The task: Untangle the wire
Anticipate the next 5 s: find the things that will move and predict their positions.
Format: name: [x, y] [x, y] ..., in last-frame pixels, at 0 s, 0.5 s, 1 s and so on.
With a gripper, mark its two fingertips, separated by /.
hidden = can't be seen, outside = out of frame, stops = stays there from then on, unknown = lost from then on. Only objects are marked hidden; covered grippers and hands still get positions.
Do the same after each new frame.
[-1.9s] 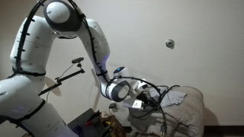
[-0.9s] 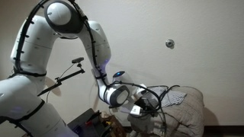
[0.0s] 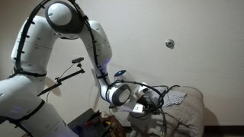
black power cord: [158, 105] [158, 105] [158, 105] [158, 105] [158, 105] [159, 104] [160, 103] [161, 104] [162, 105] [164, 108] [164, 108]
gripper: [155, 113]/[143, 112] [157, 113]/[146, 112] [155, 114]/[150, 113] [154, 111]/[153, 111] [155, 105]/[154, 105] [159, 98]/[158, 98] [164, 96]/[162, 96] [164, 99]/[163, 99] [167, 101]/[166, 101] [169, 112]/[168, 112] [170, 112]/[168, 112]

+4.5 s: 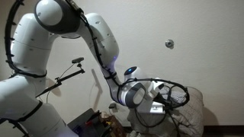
gripper: [169, 112]/[167, 112] [170, 112]/[168, 112] [170, 106]/[169, 106] [171, 99]/[169, 100] [173, 102]/[172, 102] [178, 104]/[170, 105] [184, 106]/[168, 107] [171, 103]/[156, 103] [169, 104]/[154, 103] [172, 99]/[156, 99] [162, 98]/[148, 97]

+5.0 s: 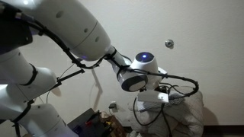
gripper: [162, 98]/[148, 97] [159, 100]/[145, 99] [163, 102]/[149, 101] [163, 102]/[149, 102] [163, 103]/[149, 103] [165, 105]/[150, 104] [165, 106]/[151, 104] [165, 106]/[151, 105] [164, 106]/[150, 105] [166, 108]/[152, 106] [167, 109]/[153, 108]

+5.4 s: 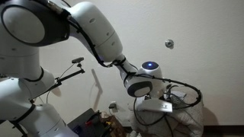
black power cord: [161, 107] [161, 108] [160, 108] [159, 107] [158, 106] [155, 104] [154, 97] [153, 92] [153, 89] [153, 86] [153, 85]
gripper: [167, 110]/[152, 109] [166, 111]/[152, 110] [165, 112]/[151, 110] [165, 112]/[153, 111] [160, 111]/[157, 111] [158, 108]/[156, 108] [155, 98]/[154, 98] [154, 92]/[152, 92] [148, 87]/[147, 86] [150, 84]/[148, 83] [152, 79]/[150, 79]

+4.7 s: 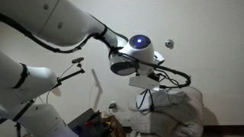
black power cord: [153, 85] [153, 84] [152, 83] [151, 81] [153, 83] [155, 85] [156, 86] [157, 87] [158, 88] [159, 88] [159, 90]
gripper: [150, 82]/[148, 82] [152, 79]/[150, 78] [148, 78]/[147, 78] [145, 74]/[143, 74] [146, 75]/[144, 74] [149, 78]/[147, 78] [151, 78]/[149, 77] [151, 80]/[150, 80] [154, 80]/[153, 79] [157, 79]/[156, 78] [160, 81]/[159, 80]

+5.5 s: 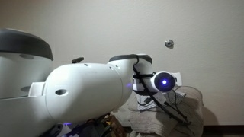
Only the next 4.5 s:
gripper: [162, 81]/[161, 80] [165, 86]/[157, 81] [168, 89]/[155, 84] [170, 84]/[158, 80] [176, 77]/[163, 76] [168, 98]/[156, 98] [164, 104]/[151, 106] [160, 97]/[148, 99] [160, 99]/[147, 100] [162, 101]/[149, 101]

